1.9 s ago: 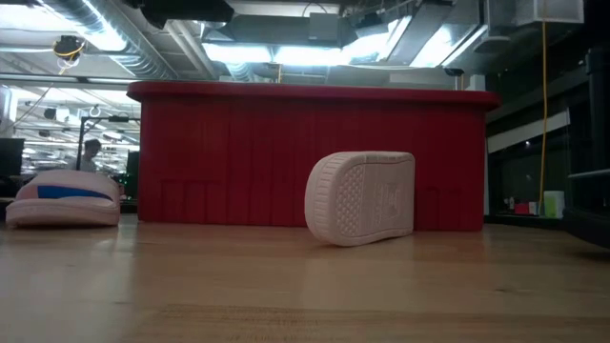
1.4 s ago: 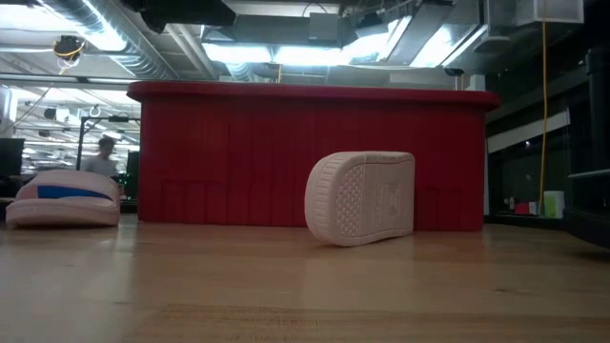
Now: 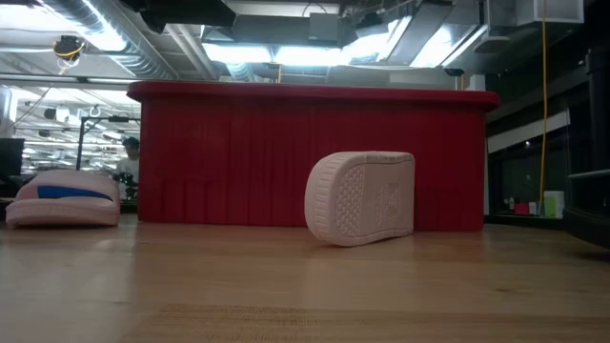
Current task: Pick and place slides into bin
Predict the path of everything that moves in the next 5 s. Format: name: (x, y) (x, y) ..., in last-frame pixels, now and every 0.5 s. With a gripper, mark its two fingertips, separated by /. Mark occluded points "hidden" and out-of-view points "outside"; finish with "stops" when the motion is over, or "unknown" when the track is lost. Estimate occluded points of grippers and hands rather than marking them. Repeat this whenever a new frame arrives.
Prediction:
black slide sandal: (599, 227) (599, 227) (597, 227) (596, 227) (593, 220) (588, 207) (561, 170) (526, 123) (491, 77) (475, 62) (468, 58)
robot's left gripper: (234, 22)/(234, 22) (234, 22)/(234, 22) (234, 22)/(234, 22) (234, 22)/(234, 22) (234, 22)/(234, 22) outside outside outside outside outside outside
robot's right gripper: outside outside outside outside outside outside outside (505, 42)/(505, 42) (457, 55)/(458, 55) (447, 49)/(448, 49) (445, 48)/(446, 48)

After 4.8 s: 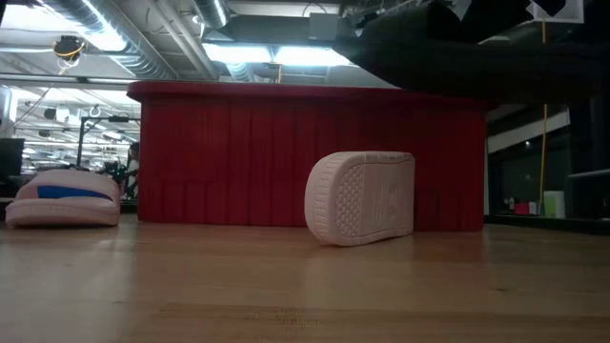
black slide sandal: (470, 59) (464, 55) (452, 45) (437, 38) (418, 39) (406, 40) (402, 36) (396, 29) (384, 26) (360, 18) (325, 2)
robot's right gripper: (446, 48)/(446, 48) (442, 45)/(442, 45) (431, 34)/(432, 34) (417, 22)/(418, 22) (414, 20)/(416, 20) (415, 19)/(416, 20) (416, 19)/(417, 19) (417, 14)/(418, 15) (415, 14)/(419, 15) outside outside

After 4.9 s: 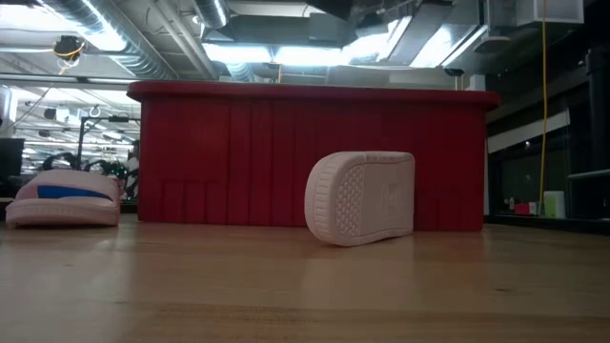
black slide sandal: (330, 2) (305, 5) (305, 26) (304, 48) (307, 82) hidden hidden hidden hidden hidden hidden
robot's left gripper: outside outside (296, 10)/(296, 10) (297, 29)/(297, 29) (296, 61)/(296, 61) (288, 87)/(288, 87) (283, 95)/(283, 95) (275, 107)/(275, 107) (272, 112)/(272, 112) stops
robot's right gripper: outside outside outside (478, 21)/(478, 21) (482, 37)/(482, 37) stops

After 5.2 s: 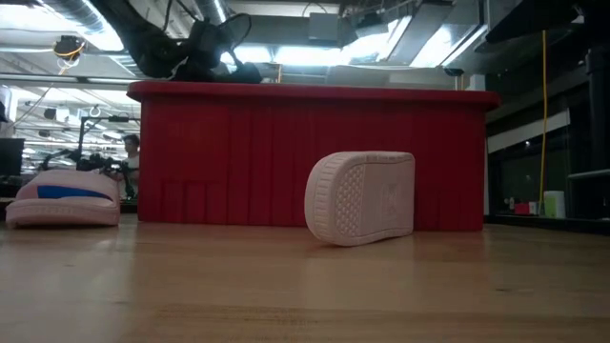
robot's left gripper: (268, 118)/(268, 118) (259, 127)/(260, 127) (262, 124)/(262, 124) (267, 120)/(267, 120) (267, 124)/(267, 124) (268, 126)/(268, 126) (274, 133)/(274, 133) (267, 144)/(267, 144) stops

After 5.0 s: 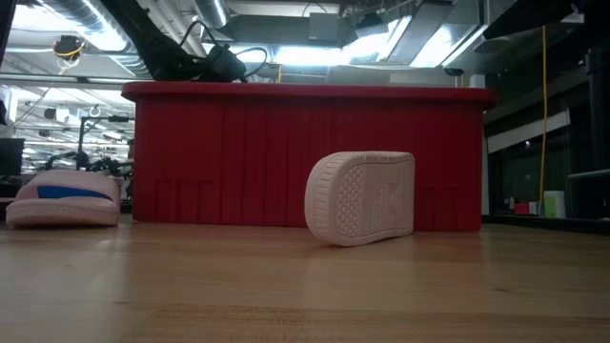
robot's left gripper: (266, 147)/(266, 147) (272, 140)/(272, 140) (273, 158)/(273, 158) (270, 163)/(270, 163) (265, 166)/(266, 169) (265, 165)/(267, 170) (268, 157)/(270, 162) (277, 152)/(279, 156) (276, 130)/(279, 133) (274, 84)/(276, 86) (250, 55)/(250, 55)

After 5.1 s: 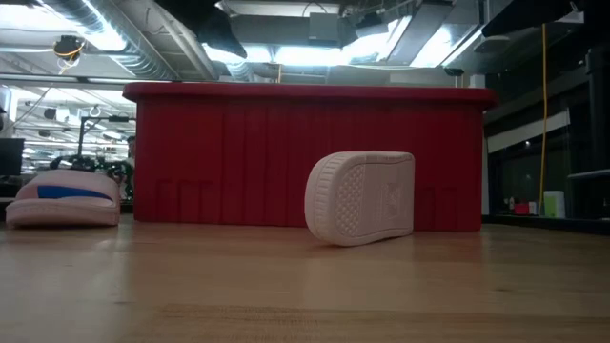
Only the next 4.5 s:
robot's left gripper: (246, 53)/(246, 53) (228, 34)/(228, 34) (211, 34)/(211, 34) (184, 48)/(184, 48) (142, 79)/(142, 79) (112, 95)/(112, 95) (64, 115)/(64, 115) (30, 149)/(30, 149) (37, 142)/(37, 142) (38, 142)/(32, 149)

